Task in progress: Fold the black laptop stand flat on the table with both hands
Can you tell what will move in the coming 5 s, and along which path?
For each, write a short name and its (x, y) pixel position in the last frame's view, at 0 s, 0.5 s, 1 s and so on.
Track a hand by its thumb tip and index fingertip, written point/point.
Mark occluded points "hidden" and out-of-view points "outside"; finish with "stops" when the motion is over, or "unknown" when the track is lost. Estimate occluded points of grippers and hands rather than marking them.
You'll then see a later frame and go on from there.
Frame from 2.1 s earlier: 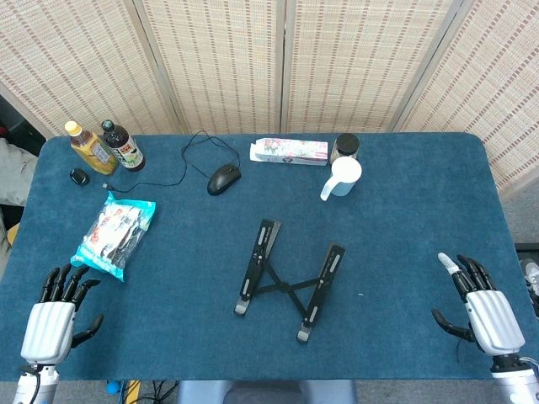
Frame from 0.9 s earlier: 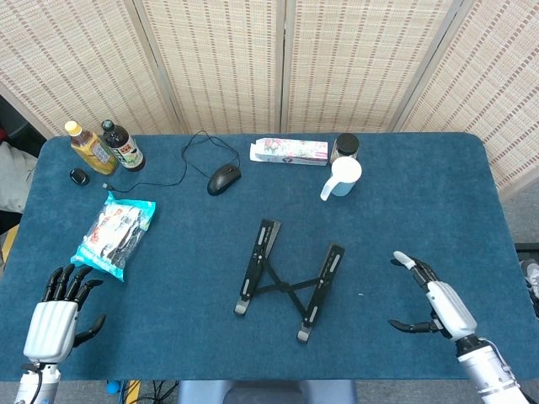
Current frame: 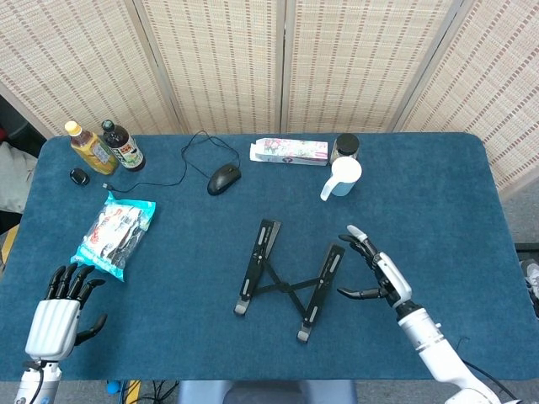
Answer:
black folding laptop stand: (289, 280) (280, 281) (276, 282) stops
right robot hand: (338, 290)/(348, 226) (318, 285)/(322, 224) (313, 308)/(305, 237) (313, 355)/(292, 272) (311, 379)/(284, 293) (315, 377)/(291, 292) (314, 366)/(295, 286) (311, 362)/(294, 289) (308, 366)/(292, 296) (307, 369)/(292, 300) (314, 365)/(300, 295)

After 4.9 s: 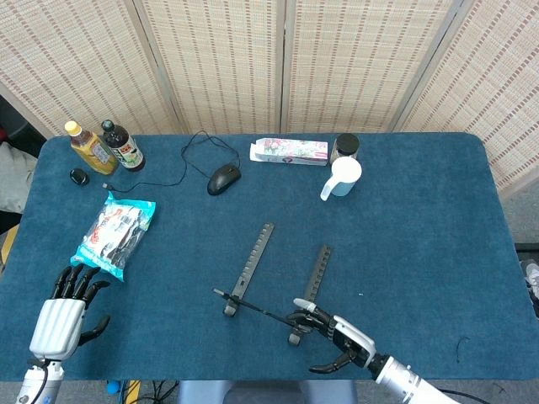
left robot hand: (109, 316)/(109, 284) (131, 309)/(136, 275) (170, 304)/(183, 272) (201, 305)/(212, 280) (212, 312)/(224, 289) (217, 316)/(229, 292) (220, 316)/(232, 293) (219, 318)/(231, 295) (218, 318)/(230, 294) (204, 302)/(215, 276) (184, 285)/(193, 256)
right robot hand: (309, 369)/(295, 300) (334, 348)/(321, 273) (348, 329)/(342, 245) (352, 330)/(346, 247) (354, 331)/(350, 248) (357, 330)/(353, 248) (359, 330)/(355, 248) (358, 330)/(355, 248) (358, 331)/(354, 250) (345, 338)/(336, 259) (321, 345)/(302, 272)

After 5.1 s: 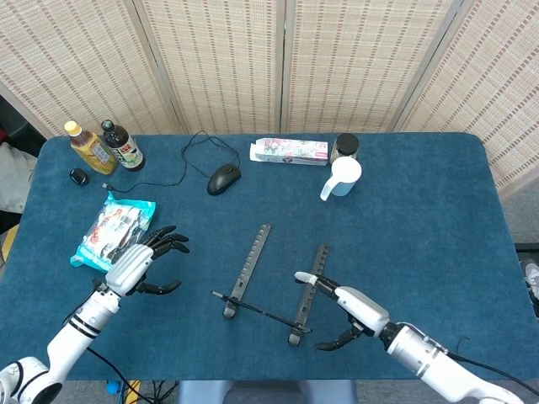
black folding laptop stand: (272, 285) (274, 285) (278, 283) (277, 283) (277, 283) (277, 283) (273, 282) (261, 276) (251, 274) stops
left robot hand: (180, 282)/(189, 252) (172, 279)/(180, 249) (168, 274)/(175, 244) (166, 273)/(175, 244) (165, 274)/(175, 246) (165, 278)/(176, 250) (163, 279)/(174, 251) (159, 277)/(169, 248) (157, 265)/(168, 236) (175, 269)/(196, 231) (193, 276)/(218, 233)
right robot hand: (316, 347)/(296, 274) (300, 322)/(280, 260) (332, 291)/(329, 231) (353, 293)/(338, 236) (349, 288)/(325, 237) (331, 278)/(306, 231) (318, 269)/(291, 226) (304, 255)/(279, 210) (295, 249)/(268, 203) (297, 252)/(268, 208) (295, 257)/(265, 216)

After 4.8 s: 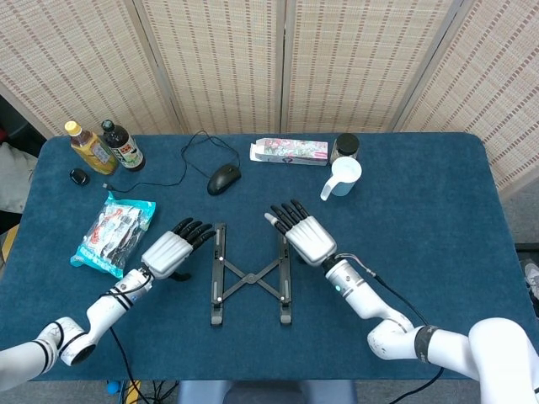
left robot hand: (190, 275)/(216, 232) (200, 279)/(223, 235) (207, 281)/(229, 237) (210, 281)/(232, 238) (210, 282)/(233, 239) (214, 284)/(237, 240) (220, 285)/(242, 241) (207, 279)/(229, 234) (178, 272)/(192, 223) (167, 268)/(177, 216) (162, 266)/(171, 215)
right robot hand: (295, 256)/(265, 215) (294, 259)/(266, 218) (293, 261)/(265, 222) (288, 264)/(260, 226) (281, 266)/(250, 228) (272, 265)/(240, 227) (265, 265)/(233, 227) (269, 268)/(231, 232) (280, 277)/(232, 250) (257, 291)/(220, 278) (259, 295)/(214, 284)

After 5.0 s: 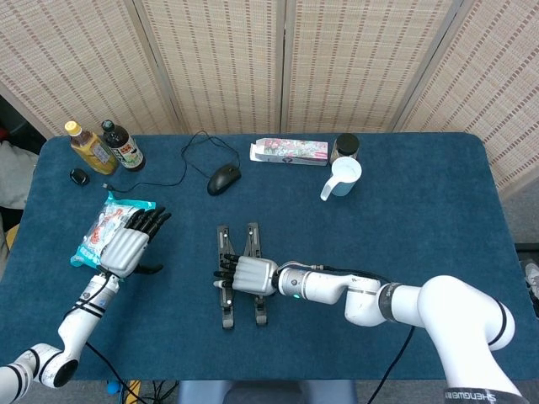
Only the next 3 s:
left robot hand: (163, 266)/(171, 215) (162, 266)/(169, 215) (162, 267)/(169, 215) (162, 267)/(169, 215) (164, 267)/(172, 216) (157, 266)/(165, 214) (146, 263)/(152, 210)
right robot hand: (259, 295)/(214, 284) (258, 296)/(211, 286) (257, 296)/(212, 286) (253, 295)/(208, 283) (252, 290)/(204, 277) (267, 279)/(221, 254) (292, 267)/(252, 226)

